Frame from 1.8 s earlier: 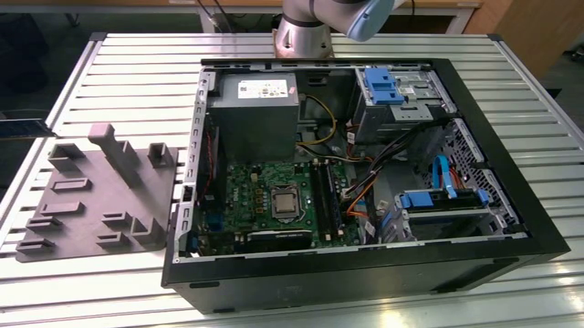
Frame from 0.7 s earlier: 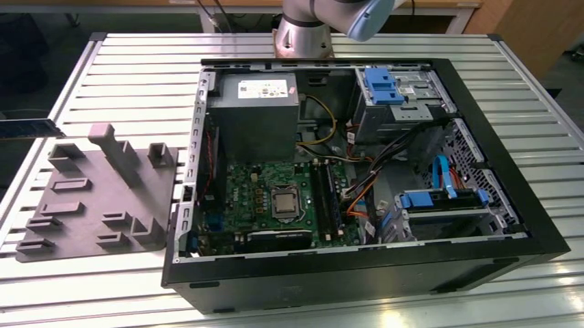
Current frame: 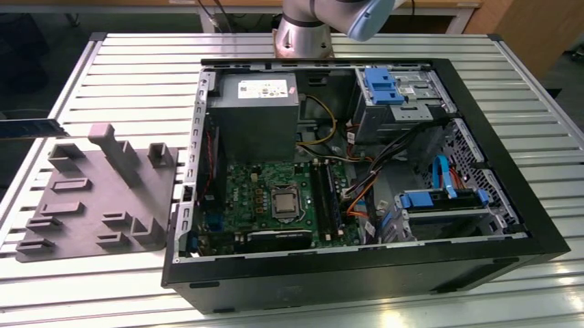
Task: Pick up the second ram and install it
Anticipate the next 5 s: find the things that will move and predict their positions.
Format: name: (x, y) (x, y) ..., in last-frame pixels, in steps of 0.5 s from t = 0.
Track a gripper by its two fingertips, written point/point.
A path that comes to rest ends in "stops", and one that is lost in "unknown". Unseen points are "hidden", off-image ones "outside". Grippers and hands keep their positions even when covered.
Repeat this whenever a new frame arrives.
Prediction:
RAM stick: (0, 129) (0, 129) (1, 129) (2, 129) (4, 129) (7, 129) (8, 129) (10, 129) (12, 129) stops

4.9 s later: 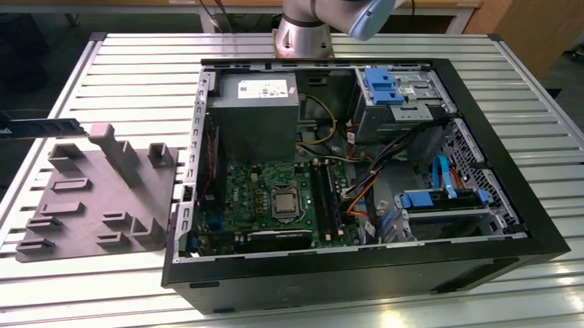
RAM stick: (15, 129) (18, 129) (21, 129) (24, 128) (27, 128) (30, 128) (32, 128) (35, 128) (37, 128) (40, 128) (44, 128)
gripper: outside outside (3, 131)/(3, 132) (7, 131)/(6, 132) (10, 131)/(9, 132) (13, 131)/(12, 132) (16, 130)/(15, 132) (19, 130)/(18, 132) (22, 130)/(22, 132) (26, 130)/(25, 131) (28, 130)/(28, 131)

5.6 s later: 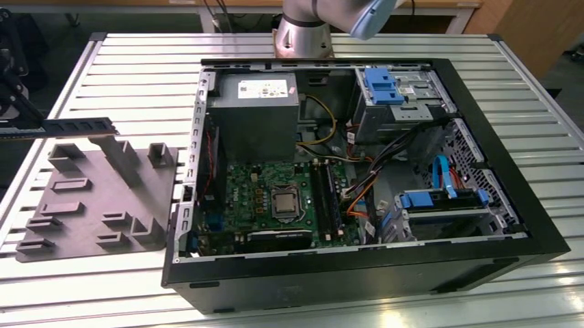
RAM stick: (47, 128) (50, 128) (52, 128) (54, 128) (57, 128) (59, 128) (61, 128) (63, 128) (66, 128) (68, 128) (73, 128)
gripper: (32, 130)/(31, 131) (34, 130)/(34, 131) (36, 130)/(36, 131) (39, 130)/(38, 131) (41, 130)/(40, 131) (42, 129)/(42, 131) (45, 129)/(44, 131) (47, 129)/(46, 131) (49, 129)/(49, 131) (52, 129)/(51, 130) (56, 129)/(56, 130)

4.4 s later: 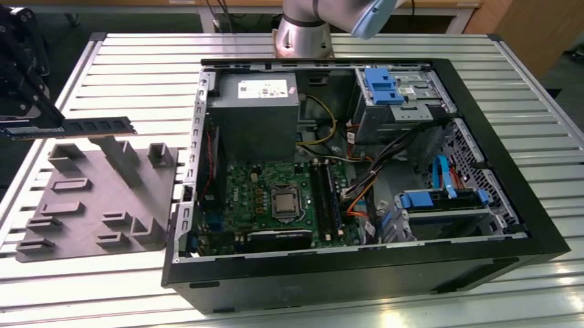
RAM stick: (68, 128) (72, 128) (76, 128) (80, 128) (85, 128) (89, 127) (94, 127) (99, 127) (104, 127) (109, 127) (114, 126)
gripper: (51, 129)/(51, 130) (55, 129)/(55, 130) (60, 129)/(60, 130) (65, 129)/(65, 130) (70, 128)/(70, 130) (74, 128)/(74, 130) (79, 128)/(78, 129) (84, 128)/(83, 129) (88, 128)/(88, 129) (94, 127)/(94, 129) (100, 127)/(99, 129)

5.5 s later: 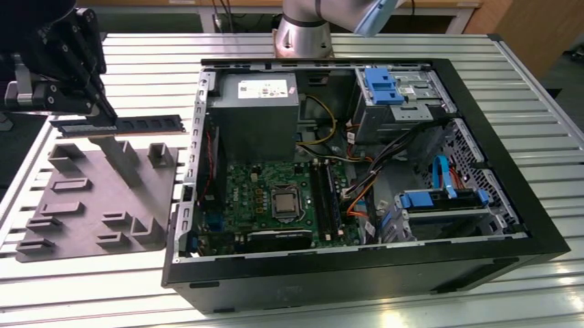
RAM stick: (120, 126) (124, 126) (129, 126) (133, 126) (139, 125) (145, 125) (150, 125) (155, 125) (161, 125) (166, 124) (171, 124)
gripper: (105, 127)/(104, 128) (110, 127)/(109, 128) (115, 127)/(114, 128) (119, 127)/(119, 128) (124, 126)/(124, 128) (130, 126)/(130, 127) (136, 126)/(135, 127) (141, 126)/(141, 127) (147, 125)/(147, 127) (153, 125)/(152, 126) (158, 125)/(158, 126)

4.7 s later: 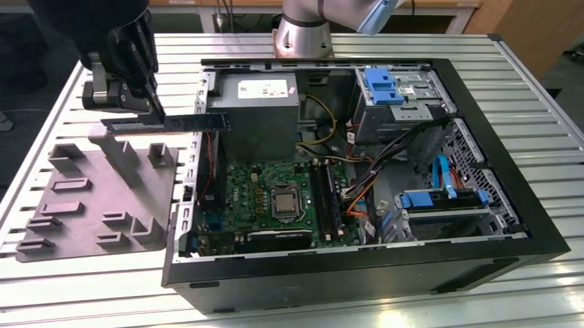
RAM stick: (168, 124) (173, 124) (179, 124) (185, 123) (190, 123) (194, 123) (198, 123) (202, 123) (205, 123) (209, 122) (212, 122)
gripper: (155, 125)/(155, 126) (161, 125)/(160, 126) (166, 125)/(166, 126) (172, 124)/(171, 126) (177, 124)/(177, 125) (182, 124)/(182, 125) (186, 124)/(185, 125) (190, 123)/(189, 125) (193, 123)/(193, 125) (197, 123)/(197, 124) (200, 123)/(200, 124)

